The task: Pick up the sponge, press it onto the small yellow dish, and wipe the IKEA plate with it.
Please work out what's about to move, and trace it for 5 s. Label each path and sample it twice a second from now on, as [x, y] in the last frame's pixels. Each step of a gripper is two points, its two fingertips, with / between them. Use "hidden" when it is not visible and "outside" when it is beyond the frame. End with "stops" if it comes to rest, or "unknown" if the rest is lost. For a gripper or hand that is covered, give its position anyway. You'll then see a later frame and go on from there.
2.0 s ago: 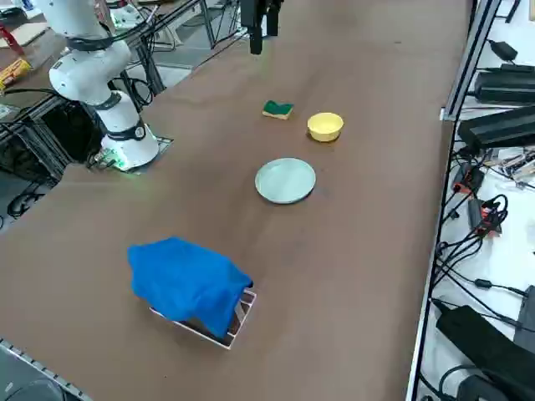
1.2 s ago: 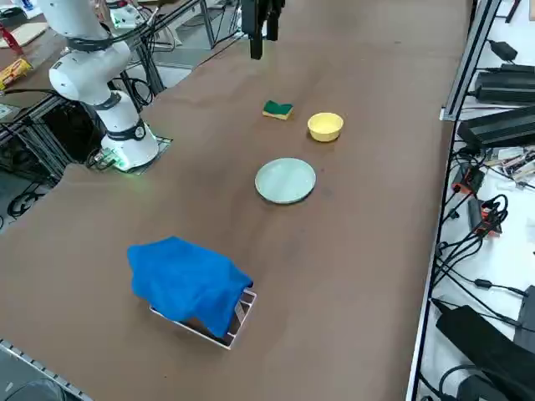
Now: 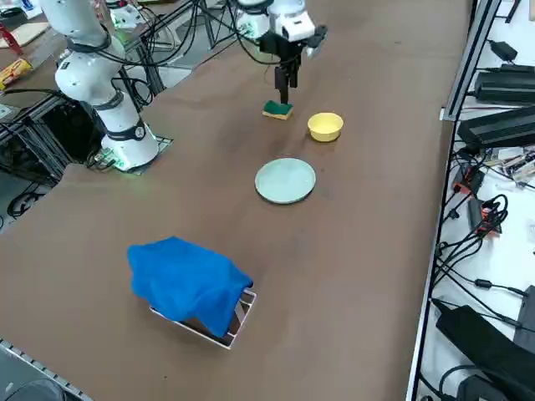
green and yellow sponge: [278, 109] [278, 109] [278, 109] [278, 109] [278, 109] [278, 110] [281, 107] [287, 104] [299, 105] [310, 105] [317, 111]
gripper: [285, 102]/[294, 87] [277, 100]/[287, 86] [275, 106]/[284, 93] [270, 115]/[280, 101] [268, 117]/[277, 104] [272, 116]/[276, 111] [275, 112]/[276, 111] [282, 106]/[283, 104] [292, 99]/[293, 98] [306, 100]/[307, 99] [311, 117]/[312, 115]

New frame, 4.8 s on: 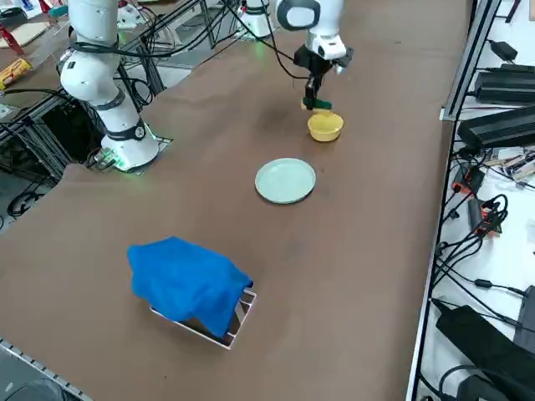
green and yellow sponge: [316, 105] [319, 116] [321, 123] [324, 127] [324, 127] [324, 128] [325, 127] [326, 126] [323, 122] [319, 117] [303, 139]
gripper: [311, 108]/[312, 107] [312, 121]/[312, 120] [316, 125]/[316, 123] [317, 129]/[318, 128] [317, 132]/[318, 130] [317, 133]/[318, 131] [317, 133]/[318, 131] [320, 128]/[320, 127] [321, 107]/[321, 105] [313, 120]/[314, 118] [292, 151]/[293, 149]

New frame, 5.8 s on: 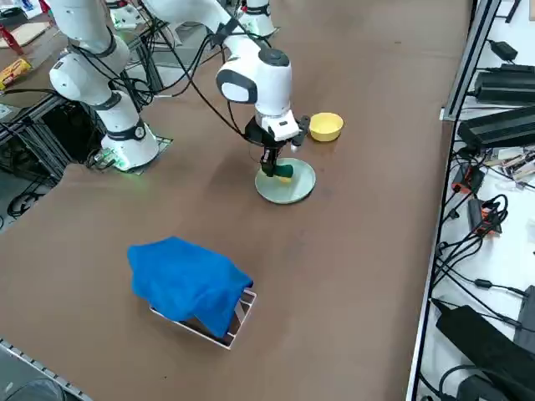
green and yellow sponge: [278, 172] [271, 178] [273, 183] [285, 186] [296, 189] [303, 182] [297, 178] [290, 174] [283, 172] [275, 179] [278, 185]
gripper: [271, 174]/[272, 172] [265, 179]/[266, 177] [261, 190]/[262, 188] [273, 196]/[274, 194] [290, 197]/[290, 195] [298, 187]/[298, 185] [300, 179]/[300, 177] [291, 172]/[292, 170] [275, 174]/[276, 172] [267, 184]/[268, 181] [267, 193]/[268, 190]

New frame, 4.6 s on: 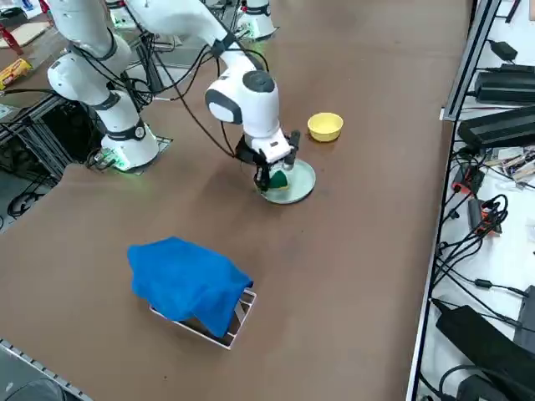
green and yellow sponge: [273, 181] [279, 187] [288, 186] [299, 180] [298, 173] [292, 168] [282, 169] [282, 173] [286, 179] [289, 185] [290, 169]
gripper: [265, 188]/[266, 185] [269, 194]/[270, 192] [283, 196]/[284, 193] [295, 182]/[296, 179] [297, 172]/[297, 170] [286, 169]/[287, 167] [275, 171]/[275, 169] [267, 179]/[267, 177] [267, 186]/[267, 184] [280, 190]/[281, 187] [292, 183]/[292, 181]

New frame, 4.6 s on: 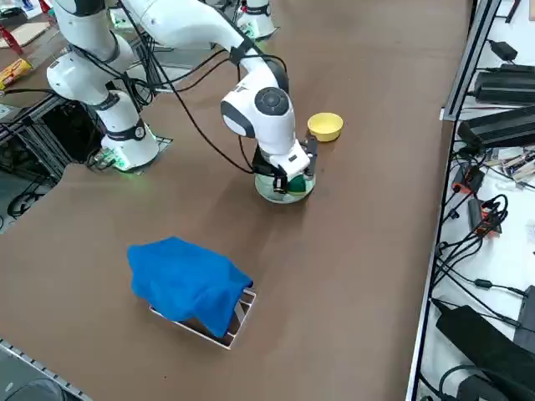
green and yellow sponge: [290, 186] [290, 163] [290, 140] [289, 119] [283, 106] [279, 106] [275, 111] stops
gripper: [284, 190]/[284, 187] [294, 179]/[294, 177] [292, 144]/[293, 141] [280, 121]/[281, 119] [278, 108]/[279, 107] [275, 103]/[276, 102] [271, 113]/[272, 112] [269, 117]/[274, 108] [277, 107]/[287, 90] [290, 86]/[302, 67] [304, 66]/[318, 45]

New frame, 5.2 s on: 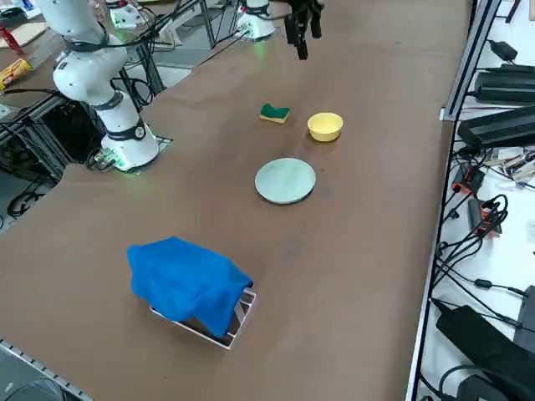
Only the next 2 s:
gripper: [303, 59]/[317, 38] [286, 44]/[300, 26] [270, 46]/[287, 29] [264, 49]/[280, 32] [264, 51]/[280, 34]

